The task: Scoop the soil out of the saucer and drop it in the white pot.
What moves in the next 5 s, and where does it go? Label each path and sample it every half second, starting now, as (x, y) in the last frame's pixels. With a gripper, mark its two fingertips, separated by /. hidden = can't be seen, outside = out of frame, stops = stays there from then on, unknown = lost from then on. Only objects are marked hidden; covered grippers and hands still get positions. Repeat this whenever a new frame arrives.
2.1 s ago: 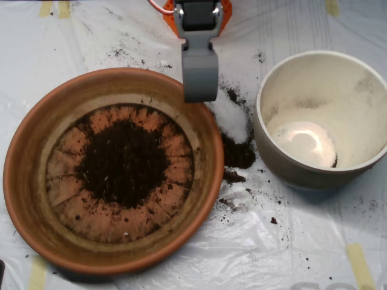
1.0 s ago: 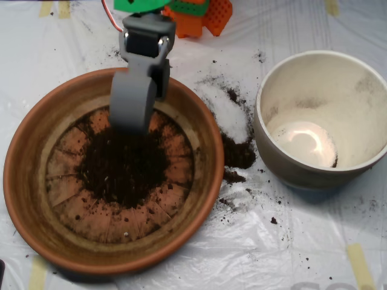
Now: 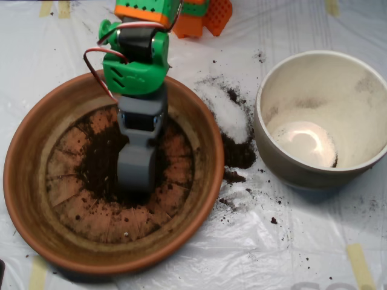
gripper: (148, 146)/(135, 187) (147, 152)/(140, 186) (141, 151)/(141, 153) (154, 147)/(154, 148) (192, 128)/(193, 129) (273, 103)/(274, 104) (323, 100)/(349, 106) (314, 101)/(377, 122) (253, 113)/(283, 145) (161, 143)/(154, 195) (146, 134)/(136, 193)

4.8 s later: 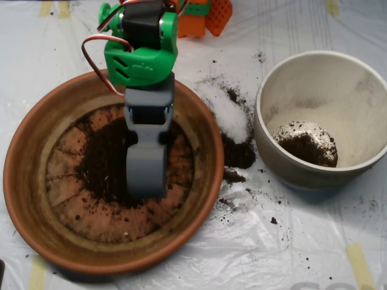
gripper: (156, 139)/(148, 195) (137, 130)/(124, 191) (131, 148)/(122, 188) (129, 154)/(128, 156) (148, 147)/(148, 147) (220, 118)/(220, 118) (313, 92)/(314, 92) (317, 94)/(386, 112) (286, 106)/(338, 139) (172, 125)/(164, 172) (138, 129)/(123, 187)

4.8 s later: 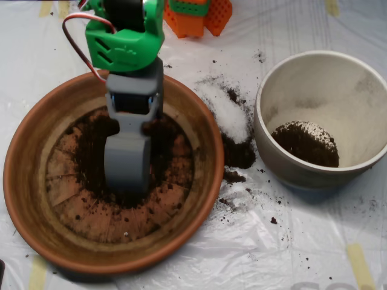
gripper: (144, 130)/(130, 187) (127, 127)/(107, 186) (114, 146)/(98, 186) (119, 155)/(118, 156) (158, 138)/(158, 139) (231, 113)/(232, 113) (319, 82)/(320, 83) (318, 86)/outside (273, 100)/(319, 132) (153, 119)/(139, 167) (112, 126)/(88, 172)

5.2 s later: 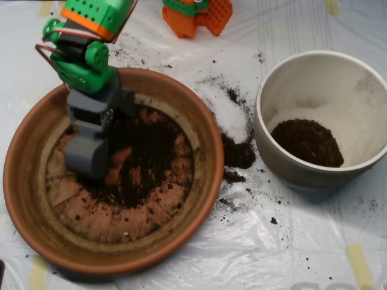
gripper: (111, 130)/(88, 174) (95, 143)/(89, 153) (131, 137)/(131, 137) (198, 107)/(198, 108) (291, 87)/(292, 87) (328, 91)/(377, 103) (316, 87)/(384, 110) (207, 107)/(221, 146) (160, 121)/(165, 165) (154, 129)/(165, 170) (156, 129)/(168, 169)

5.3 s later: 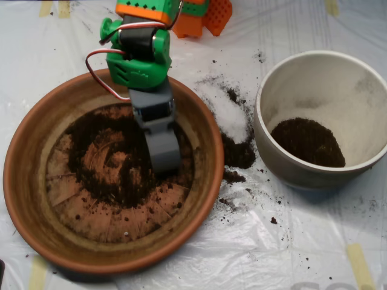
gripper: (154, 128)/(163, 167) (147, 143)/(151, 162) (166, 132)/(166, 132) (189, 123)/(189, 123) (258, 99)/(258, 99) (328, 93)/(384, 109) (299, 94)/(354, 121) (184, 111)/(191, 156) (149, 122)/(137, 174) (133, 129)/(114, 193) (127, 137)/(109, 202)

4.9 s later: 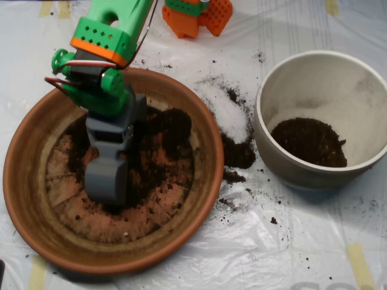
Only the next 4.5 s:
gripper: (127, 136)/(108, 202) (120, 146)/(102, 213) (115, 156)/(104, 196) (122, 146)/(116, 170) (122, 140)/(119, 152) (144, 130)/(144, 130) (192, 116)/(192, 116) (307, 84)/(311, 85) (298, 91)/(350, 112) (181, 111)/(175, 155)

